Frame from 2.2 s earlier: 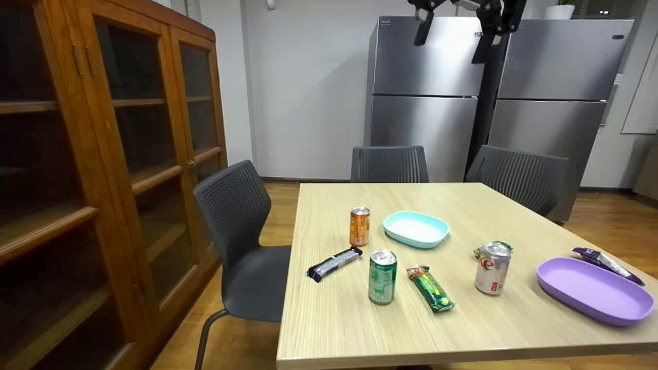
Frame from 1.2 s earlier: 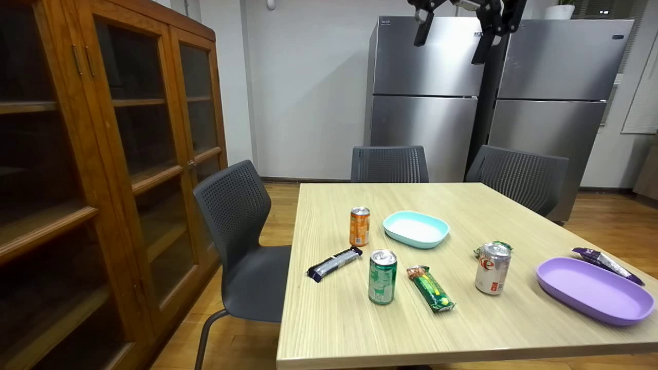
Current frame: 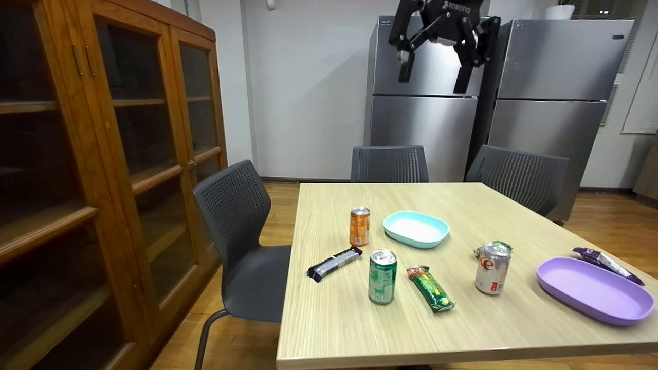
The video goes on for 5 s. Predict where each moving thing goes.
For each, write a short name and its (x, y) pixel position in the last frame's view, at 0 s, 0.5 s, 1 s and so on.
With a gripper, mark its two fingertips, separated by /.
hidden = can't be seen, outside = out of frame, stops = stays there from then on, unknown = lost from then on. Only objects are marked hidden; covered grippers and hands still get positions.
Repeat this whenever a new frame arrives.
gripper: (456, 94)/(407, 84) (440, 128)/(395, 126) (428, 156)/(385, 155) (419, 179)/(377, 179) (415, 199)/(373, 199) (407, 216)/(365, 216) (403, 227)/(361, 228) (407, 237)/(365, 238) (407, 253)/(365, 253) (405, 261)/(364, 262) (398, 265)/(364, 265)

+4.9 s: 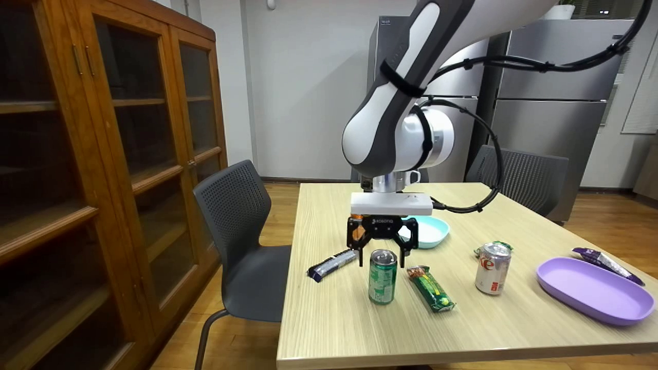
green soda can: (382, 276) (379, 262) (379, 238) (396, 207) (434, 189) (479, 184) (529, 195) (568, 209) (584, 222) (579, 232) (573, 244)
gripper: (400, 264)/(362, 265) (393, 264)/(367, 264) (389, 228)/(363, 227) (409, 199)/(383, 196) (448, 180)/(421, 176) (495, 178)/(466, 173) (551, 190)/(517, 184) (594, 204)/(557, 195) (611, 220)/(573, 211) (604, 229)/(568, 219) (593, 243)/(559, 233)

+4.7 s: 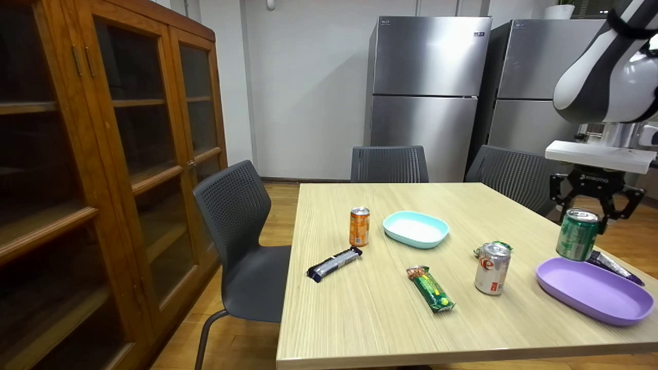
green soda can: (577, 235) (571, 248) (567, 258) (568, 266) (570, 271) stops
gripper: (600, 232)/(565, 223) (591, 247)/(557, 238) (587, 256)/(555, 246) (589, 262)/(557, 251) (599, 258)/(550, 243) (584, 228)/(537, 215) (561, 217)/(514, 203) (559, 221)/(511, 208) (544, 238)/(498, 224) (525, 245)/(482, 233) (518, 254)/(476, 243)

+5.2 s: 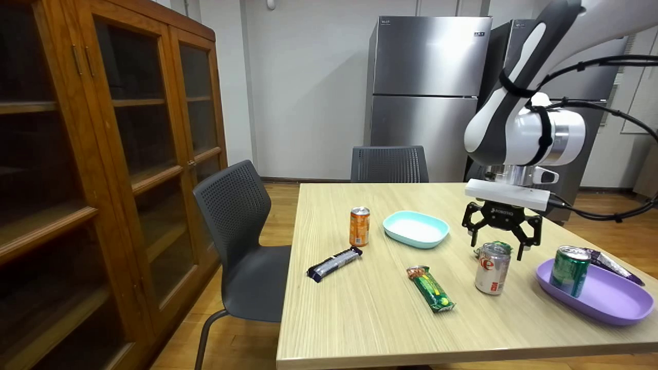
silver soda can: (492, 269) (492, 269) (492, 269) (496, 263) (514, 230) (538, 214) (568, 215) (594, 233) (596, 252) (589, 258) (585, 261)
gripper: (518, 258)/(475, 247) (515, 261)/(473, 250) (514, 268)/(474, 258) (512, 264)/(482, 257) (529, 232)/(500, 225) (554, 215)/(525, 207) (585, 214)/(555, 205) (617, 237)/(585, 225) (614, 256)/(583, 244) (610, 260)/(580, 249) (602, 262)/(574, 251)

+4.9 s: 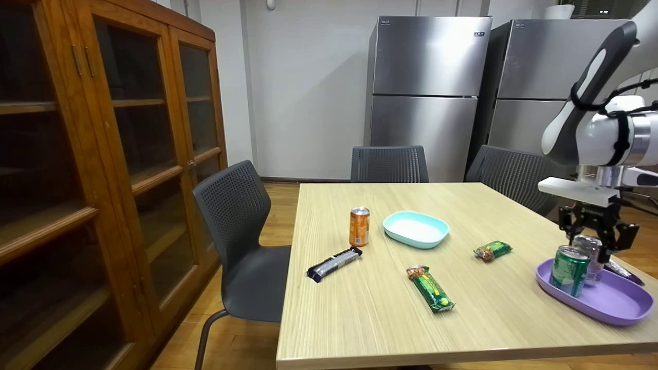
gripper: (604, 262)/(575, 251) (604, 262)/(569, 249) (603, 248)/(562, 233) (586, 222)/(546, 208) (552, 214)/(514, 200) (499, 211)/(464, 198) (448, 207)/(415, 195) (410, 210)/(379, 199) (389, 211)/(360, 201) (379, 213)/(351, 204) (376, 216)/(349, 208)

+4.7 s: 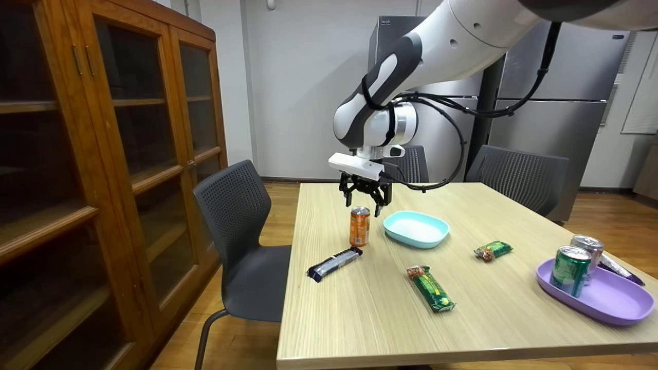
orange soda can: (360, 227) (360, 227) (360, 227) (359, 226) (366, 216) (383, 197) (411, 185) (456, 181) (502, 179) (554, 185) (601, 195)
gripper: (376, 215)/(349, 206) (376, 218)/(349, 210) (375, 219)/(348, 212) (370, 221)/(352, 217) (370, 210)/(353, 205) (385, 189)/(367, 185) (419, 177)/(400, 173) (466, 171)/(443, 167) (522, 172)/(494, 168) (576, 177)/(542, 171) (630, 188)/(589, 180)

